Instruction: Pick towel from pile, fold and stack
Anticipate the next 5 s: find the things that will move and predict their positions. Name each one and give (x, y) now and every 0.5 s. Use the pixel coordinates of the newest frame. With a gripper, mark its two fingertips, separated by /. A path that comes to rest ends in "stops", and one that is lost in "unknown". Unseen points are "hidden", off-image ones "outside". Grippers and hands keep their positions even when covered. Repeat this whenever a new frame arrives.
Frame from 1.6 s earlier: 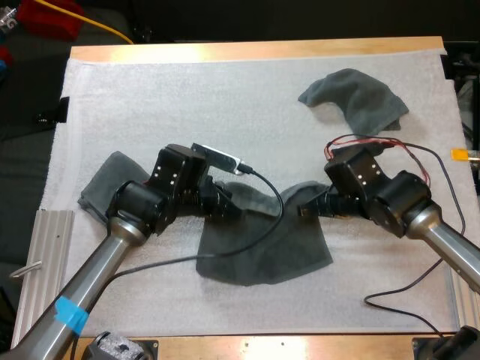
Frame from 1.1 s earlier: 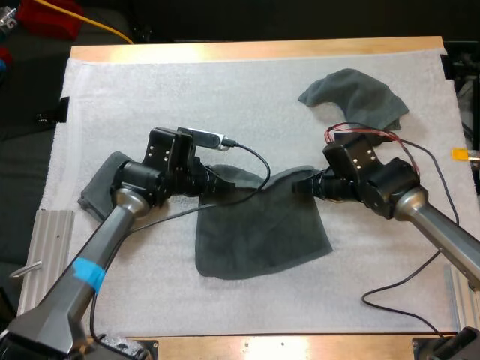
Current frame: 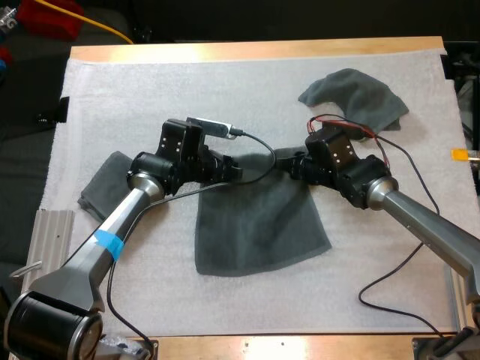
robot's left gripper: (215, 159)/(244, 159) (211, 149)/(241, 150) (201, 162)/(232, 164) (185, 196)/(218, 200) (173, 245)/(207, 252) (152, 279)/(187, 286) (151, 281)/(185, 287) (154, 283)/(188, 290) (158, 286)/(191, 293) stops
robot's right gripper: (290, 158)/(310, 154) (290, 166)/(319, 155) (311, 176)/(342, 162) (336, 200)/(369, 184) (340, 226)/(372, 206) (348, 246)/(382, 226) (339, 256)/(371, 241) (334, 245)/(359, 246) (323, 241)/(346, 245) (315, 236)/(335, 243) (317, 235)/(328, 239)

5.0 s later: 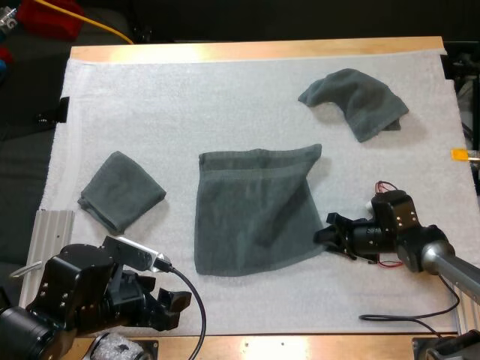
dark gray towel: (258, 211) (260, 211) (261, 211) (262, 211) (262, 211) (263, 211) (263, 211) (263, 211) (263, 211) (265, 213) (270, 217)
robot's left gripper: (158, 286)/(191, 293) (161, 278)/(194, 285) (164, 265)/(197, 270) (177, 270)/(208, 270) (191, 260)/(222, 258) (188, 252)/(215, 244) (188, 264)/(214, 257) (199, 268)/(223, 258) (215, 272)/(239, 266) (219, 274)/(234, 270) (222, 284)/(225, 284)
robot's right gripper: (317, 235)/(328, 239) (325, 236)/(326, 236) (334, 248)/(335, 248) (335, 250)/(336, 250) (336, 254)/(337, 254) (336, 254)/(337, 254) (336, 254)/(337, 254) (336, 255)/(337, 255) (336, 255)/(337, 255) (336, 255)/(336, 255) (352, 250)/(353, 250)

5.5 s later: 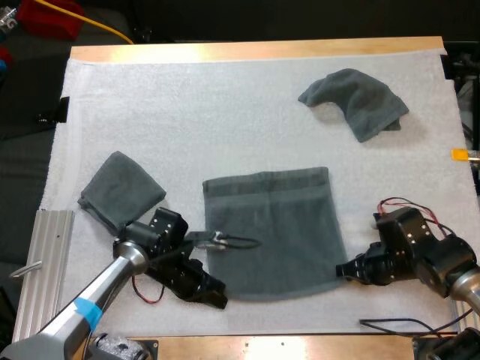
dark gray towel: (273, 235) (271, 236) (271, 222) (270, 215) (270, 211) stops
robot's left gripper: (226, 300)/(229, 300) (235, 294)/(237, 294) (241, 248)/(242, 247) (245, 227)/(245, 226) (229, 207)/(230, 205) (228, 210)/(229, 208) (228, 214)/(235, 199) (227, 196)/(230, 187) (216, 188)/(219, 186) (203, 216)/(213, 213) (180, 253)/(201, 249)
robot's right gripper: (349, 267)/(349, 267) (338, 260)/(338, 260) (311, 226)/(312, 227) (322, 194)/(322, 195) (321, 184)/(321, 184) (324, 179)/(324, 180) (317, 172)/(330, 181) (305, 159)/(320, 163) (313, 178)/(333, 177) (328, 203)/(354, 198) (344, 221)/(374, 212)

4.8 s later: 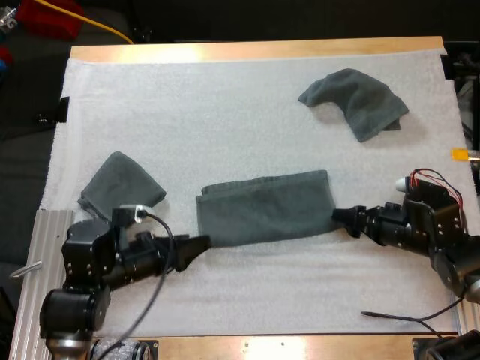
dark gray towel: (269, 209) (269, 209) (269, 209) (269, 209) (269, 209) (269, 209) (268, 210) (274, 211) (309, 214) (317, 214) (311, 214)
robot's left gripper: (193, 242)/(209, 238) (170, 252)/(195, 251) (170, 253)/(196, 252) (170, 253)/(196, 252) (170, 254)/(196, 252) (170, 256)/(196, 254) (171, 256)/(197, 254) (173, 257)/(198, 255) (179, 266)/(202, 264) stops
robot's right gripper: (336, 216)/(363, 209) (350, 208)/(381, 197) (346, 207)/(377, 197) (344, 196)/(371, 191) (332, 186)/(355, 181) (324, 196)/(345, 194) (306, 202)/(327, 200) (319, 209)/(322, 209) (362, 214)/(364, 213) (382, 211)/(384, 210) (332, 202)/(334, 202)

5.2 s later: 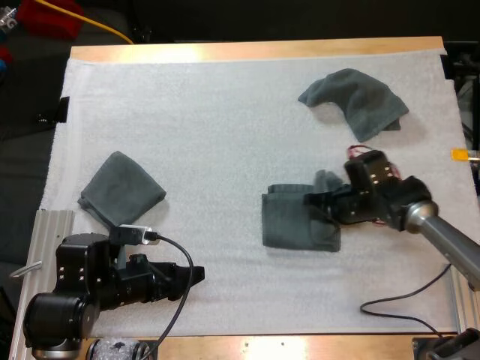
robot's left gripper: (179, 270)/(203, 267) (179, 270)/(203, 267) (179, 270)/(203, 267) (179, 270)/(203, 267) (179, 269)/(203, 267) (179, 269)/(203, 267) (179, 269)/(203, 267) (183, 265)/(207, 268) (188, 250)/(211, 253) (194, 219)/(217, 219) (209, 206)/(231, 202)
robot's right gripper: (315, 208)/(317, 208) (300, 213)/(302, 213) (294, 216)/(295, 216) (276, 209)/(299, 207) (256, 225)/(279, 219) (252, 229)/(275, 224) (280, 223)/(307, 211) (302, 229)/(332, 214) (315, 228)/(346, 212) stops

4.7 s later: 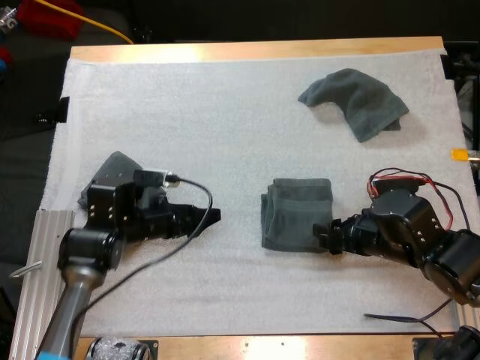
dark gray towel: (298, 215) (298, 215) (298, 215) (298, 215) (299, 215) (302, 216) (305, 217) (292, 199) (251, 161) (186, 149) (142, 156)
robot's left gripper: (199, 210)/(221, 208) (226, 210)/(247, 205) (252, 214)/(273, 207) (259, 211)/(283, 202) (275, 224)/(300, 216) (290, 233)/(313, 224) (301, 230)/(302, 229) (296, 206)/(298, 206) (255, 164)/(256, 164) (186, 149)/(187, 148) (132, 154)/(133, 153)

